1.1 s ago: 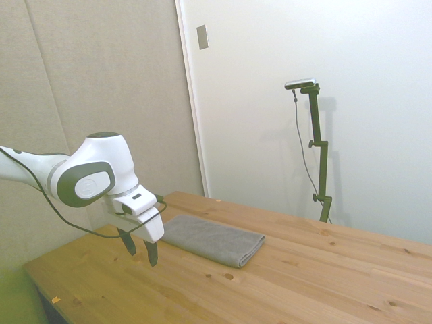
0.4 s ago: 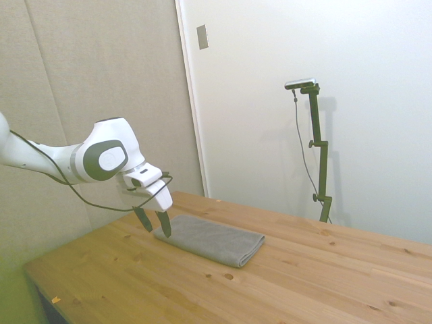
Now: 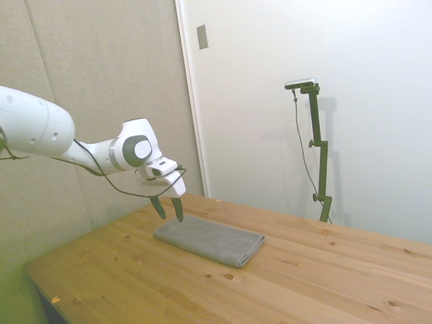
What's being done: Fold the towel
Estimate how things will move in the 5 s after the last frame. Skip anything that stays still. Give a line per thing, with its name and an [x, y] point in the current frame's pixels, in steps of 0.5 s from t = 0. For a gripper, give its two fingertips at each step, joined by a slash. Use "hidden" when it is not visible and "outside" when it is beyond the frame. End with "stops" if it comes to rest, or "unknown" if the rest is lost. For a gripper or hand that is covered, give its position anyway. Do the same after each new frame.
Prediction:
gray towel: [210, 240] [210, 240] [210, 240] [210, 240] [211, 240] [211, 239] [212, 239] [213, 239] [217, 239] [222, 238] [226, 238]
gripper: [180, 220]/[164, 217] [181, 211]/[170, 215] [174, 213]/[165, 220] [172, 216]/[165, 224] [179, 219]/[172, 229] [181, 218]/[174, 228] [180, 222]/[175, 229] [179, 223]/[178, 225] [184, 213]/[184, 213] [203, 209]/[202, 209] [222, 226]/[222, 226]

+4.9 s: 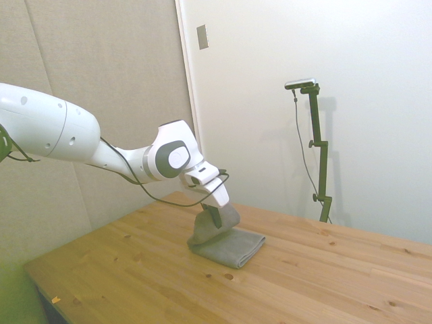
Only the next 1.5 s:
gray towel: [225, 238] [230, 239] [233, 240] [235, 240]
gripper: [217, 225]/[217, 225] [230, 224]/[229, 223] [233, 220]/[233, 220] [236, 220]/[236, 220]

